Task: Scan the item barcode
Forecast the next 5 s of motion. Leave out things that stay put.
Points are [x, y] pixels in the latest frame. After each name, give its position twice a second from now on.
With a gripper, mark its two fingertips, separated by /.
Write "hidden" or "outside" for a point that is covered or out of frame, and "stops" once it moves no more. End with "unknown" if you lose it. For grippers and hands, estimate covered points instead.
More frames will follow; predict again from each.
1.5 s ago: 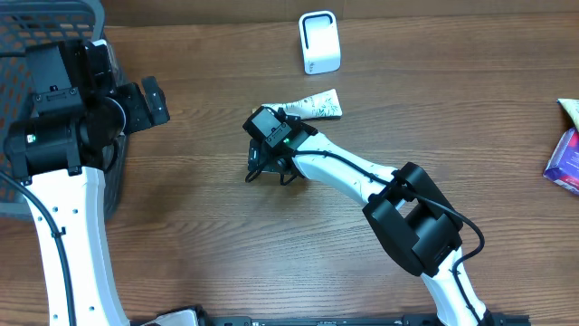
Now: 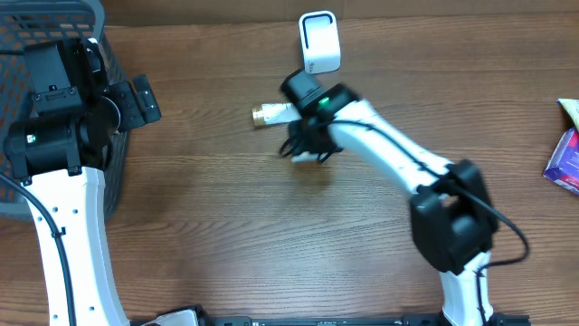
orange and white packet: [306, 152] [329, 130] [352, 108] [355, 104] [347, 88] [339, 73] [337, 78] [341, 114] [346, 150] [349, 172] [349, 172]
robot's right gripper: [301, 146]/[325, 144] [327, 53]/[352, 46] [345, 118]/[345, 89] [355, 119]/[351, 88] [345, 95]/[342, 63] [340, 58]/[337, 39] [339, 105]/[348, 124] [329, 125]/[362, 150] [351, 142]/[394, 133] [335, 181]/[367, 156] [339, 178]/[366, 151]

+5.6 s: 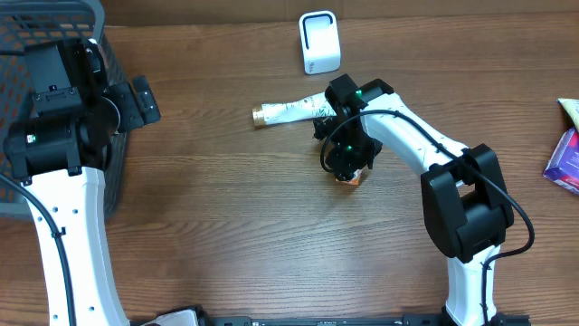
orange and white packet: [349, 172] [349, 169] [323, 146] [272, 110] [268, 101] [283, 56] [304, 16] [319, 7] stops
robot's right gripper: [341, 179]/[357, 163] [345, 171]/[350, 166] [319, 131]/[322, 129] [270, 109]/[274, 112] [264, 106]/[267, 111] [292, 66]/[295, 66] outside [328, 8]/[332, 8] [330, 8]/[333, 8] [325, 15]/[328, 15] [325, 15]/[328, 15]

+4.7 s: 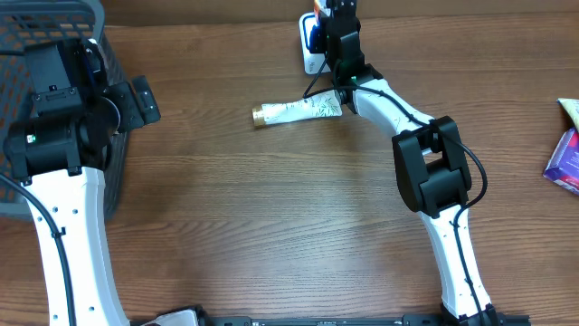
orange and white packet: [322, 8] [322, 7] hidden hidden hidden hidden [565, 128] stops
white tube with gold cap: [299, 110] [299, 110] [299, 110] [299, 110] [299, 110] [299, 110] [299, 110] [299, 110] [299, 110] [298, 111] [287, 118]
purple box: [565, 162] [565, 162] [565, 162] hidden hidden hidden [568, 175] stops
robot's right gripper: [325, 15]/[328, 15] [325, 14]/[328, 14] outside [534, 48]/[538, 51] [558, 115]/[575, 130] [559, 42]/outside [356, 37]/[399, 55] [276, 86]/[306, 119] [274, 91]/[292, 125] [282, 106]/[291, 124] [278, 122]/[285, 128]

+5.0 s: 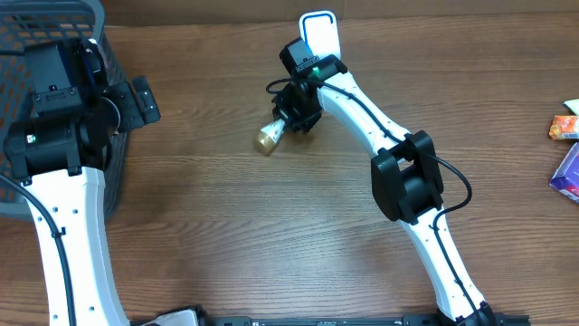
white tube with gold cap: [287, 118] [287, 132] [287, 140] [287, 140] [288, 140] [279, 142] [271, 149] [269, 153] stops
robot's right gripper: [278, 122]/[285, 128] [294, 147]/[318, 155] [289, 139]/[329, 139] [265, 146]/[304, 140] [285, 138]/[297, 136] [278, 147]/[283, 147] [285, 131]/[291, 137] [300, 162]/[338, 172] [274, 198]/[314, 200] [250, 156]/[288, 176] [240, 162]/[276, 183]

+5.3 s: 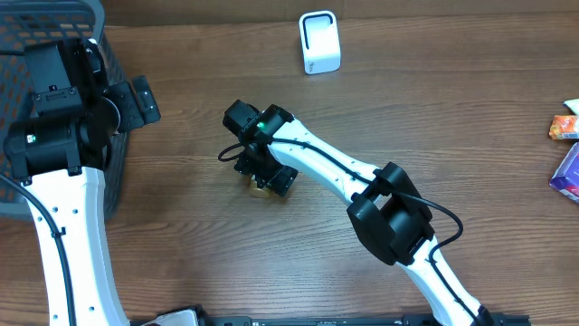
white tube with gold cap: [265, 155] [264, 161] [264, 167] [263, 173] [272, 170] [277, 166] [286, 168] [294, 173] stops
robot's right gripper: [251, 174]/[279, 190] [259, 177]/[278, 183] [250, 199]/[265, 205] [257, 189]/[269, 199] [259, 176]/[269, 187] [265, 162]/[271, 172] [312, 161]/[326, 179] [382, 137]/[414, 157] [328, 135]/[352, 142] [263, 146]/[290, 178] [281, 176]/[293, 197]

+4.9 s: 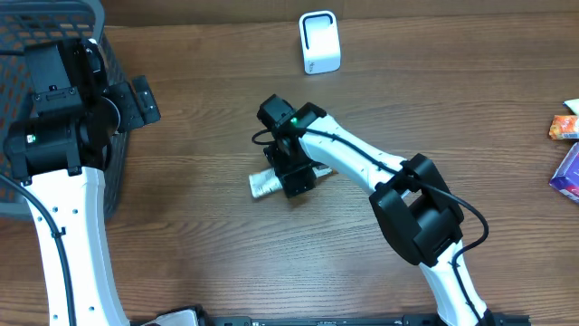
white tube with gold cap: [293, 176] [298, 180] [302, 175] [302, 175] [302, 175] [302, 175] [302, 175] [302, 175] [312, 179] [321, 171] [329, 160]
robot's right gripper: [276, 167]/[292, 195] [288, 184]/[299, 195] [296, 185]/[313, 186] [290, 188]/[329, 178] [298, 141]/[333, 174] [293, 125]/[298, 160] [298, 153]/[326, 181] [275, 186]/[291, 188] [286, 198]/[298, 198] [312, 187]/[353, 191] [341, 156]/[370, 187]

